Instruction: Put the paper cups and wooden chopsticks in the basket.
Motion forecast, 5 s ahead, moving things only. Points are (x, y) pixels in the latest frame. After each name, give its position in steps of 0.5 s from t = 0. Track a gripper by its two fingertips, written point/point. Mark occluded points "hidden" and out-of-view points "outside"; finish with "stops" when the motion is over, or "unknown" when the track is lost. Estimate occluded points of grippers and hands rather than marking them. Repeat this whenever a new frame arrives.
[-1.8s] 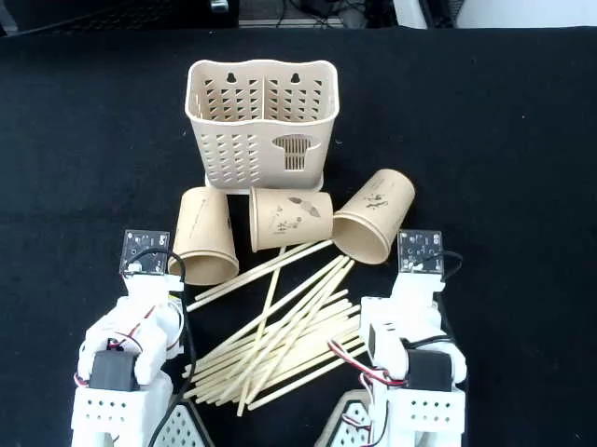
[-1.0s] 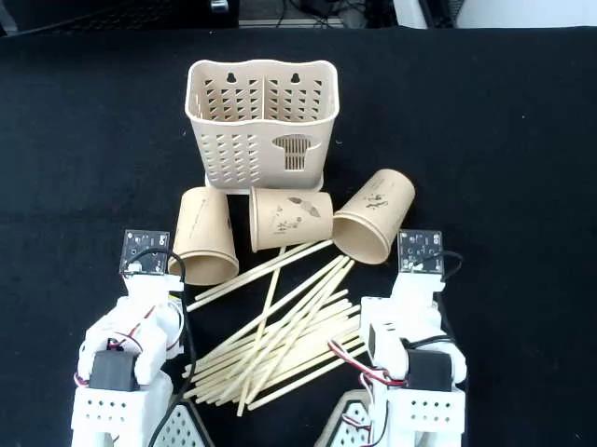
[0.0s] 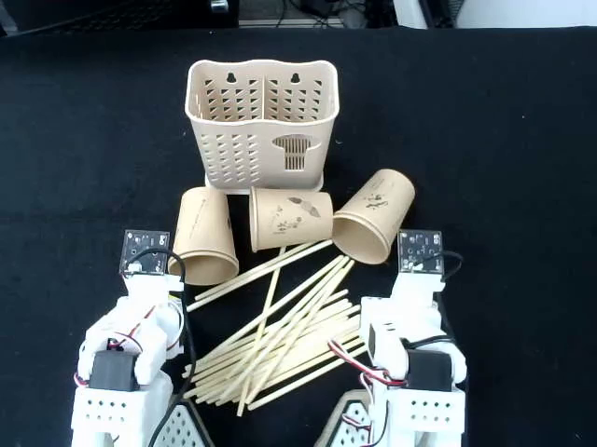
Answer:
right gripper: (403, 289)/(412, 289) (403, 289)/(412, 289) (402, 287)/(412, 287) (402, 286)/(411, 286) (401, 284)/(410, 284) (394, 267)/(412, 264) (384, 238)/(412, 231) (376, 225)/(404, 216) (378, 230)/(398, 223) (380, 235)/(393, 230) (399, 227)/(409, 223)

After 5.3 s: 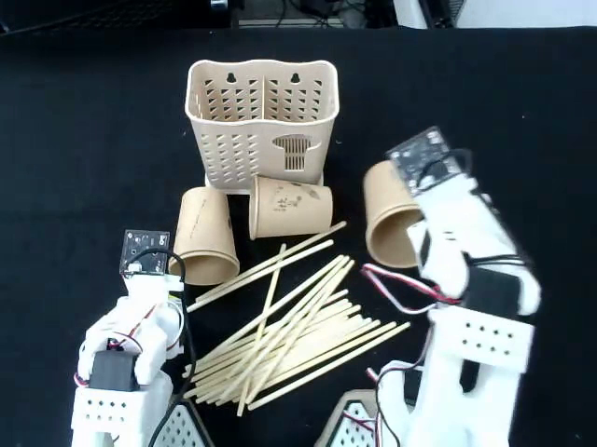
brown paper cup: (396, 214) (417, 210) (437, 206) (438, 200) (440, 186) stops
right gripper: (417, 217)/(427, 214) (442, 205)/(452, 204) (467, 193)/(477, 195) (467, 191)/(479, 194) (471, 161)/(493, 167) (401, 178)/(424, 178) (331, 195)/(354, 189) (260, 212)/(285, 200) (256, 210)/(279, 200) (257, 201)/(278, 193) (254, 200)/(274, 191)

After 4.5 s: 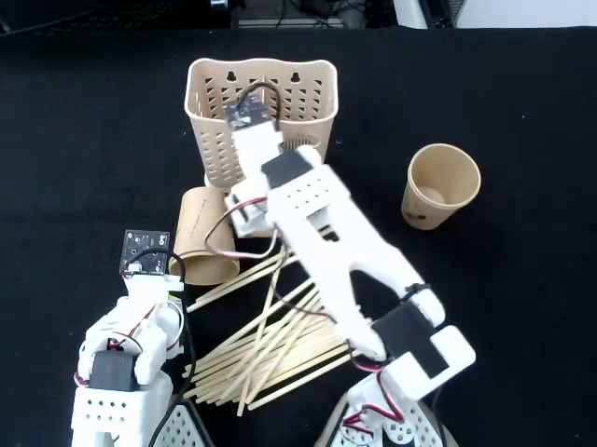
brown paper cup: (288, 206) hidden hidden hidden (306, 209) hidden (308, 207) (312, 206) (337, 209) stops
right gripper: (257, 201)/(278, 193) (254, 200)/(274, 191) (251, 200)/(269, 189) (271, 205)/(289, 195) (286, 201)/(304, 191) (268, 202)/(289, 188) (265, 202)/(287, 187) (255, 223)/(276, 207) (308, 221)/(328, 209) (332, 227)/(356, 212) (343, 239)/(377, 215)

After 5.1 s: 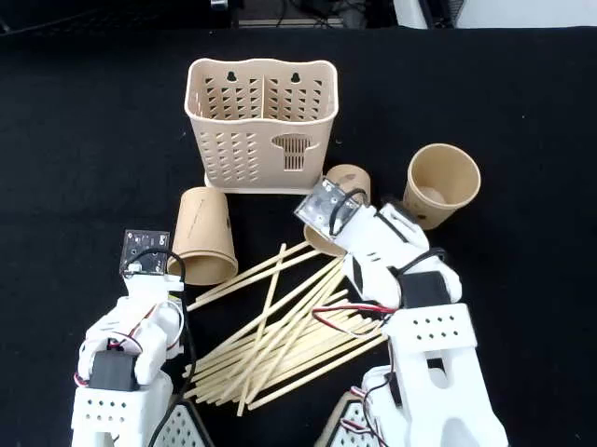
brown paper cup: (337, 210) (337, 210) (341, 208) (364, 202) (386, 196) (421, 176) (456, 159) (451, 197) (452, 189) (456, 200) (451, 187)
right gripper: (345, 241)/(381, 215) (348, 241)/(378, 219) (356, 238)/(381, 221) (384, 225)/(403, 212) (412, 211)/(425, 204) (450, 180)/(460, 177) (487, 150)/(497, 150) (476, 180)/(486, 177) (478, 173)/(488, 171) (483, 186)/(493, 185) (478, 177)/(488, 176)

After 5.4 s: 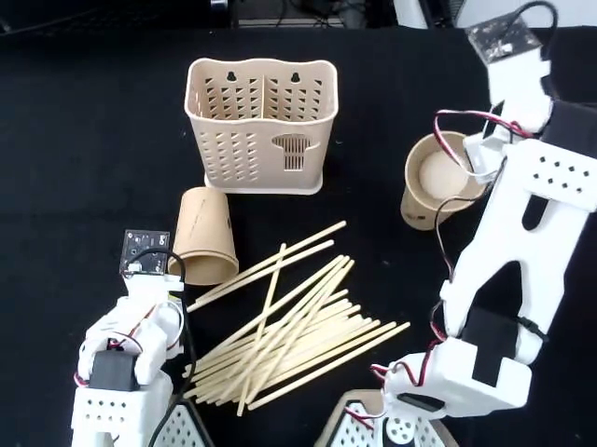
left gripper: (159, 290)/(168, 291) (159, 290)/(168, 291) (159, 290)/(168, 291) (159, 290)/(168, 291) (159, 290)/(168, 291) (154, 289)/(164, 289) (147, 287)/(157, 287) (106, 283)/(117, 281) (109, 281)/(120, 279) stops
right gripper: (472, 165)/(482, 163) (474, 161)/(485, 160) (475, 151)/(496, 150) (450, 160)/(476, 155) (406, 184)/(432, 173) (374, 222)/(398, 208) (350, 268)/(372, 254) (299, 289)/(319, 271) (254, 282)/(274, 261) (225, 275)/(245, 253) (213, 268)/(231, 251)

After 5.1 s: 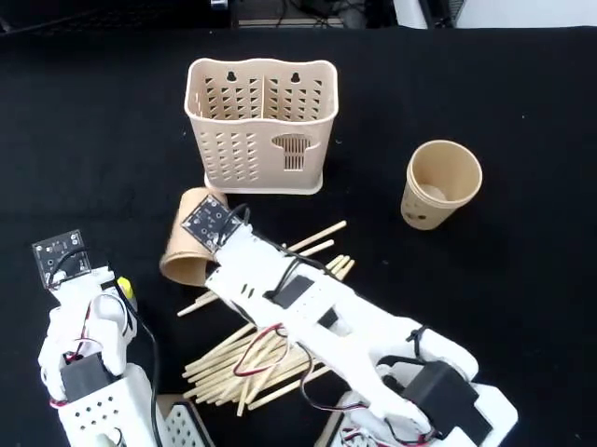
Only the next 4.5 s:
brown paper cup: (442, 182) (442, 182) (442, 182) (442, 182) (442, 182) (440, 193) (444, 187) (438, 183) stops
brown paper cup: (197, 237) (189, 246) (296, 218) (408, 181) (448, 172) (454, 174) (449, 172) (440, 178) stops
right gripper: (213, 266)/(229, 251) (224, 256)/(231, 249) (330, 226)/(340, 220) (438, 186)/(449, 183) (477, 165)/(487, 164) (478, 172)/(489, 172) (475, 169)/(487, 169) (461, 166)/(479, 164) (455, 172)/(478, 170) (444, 198)/(467, 197)

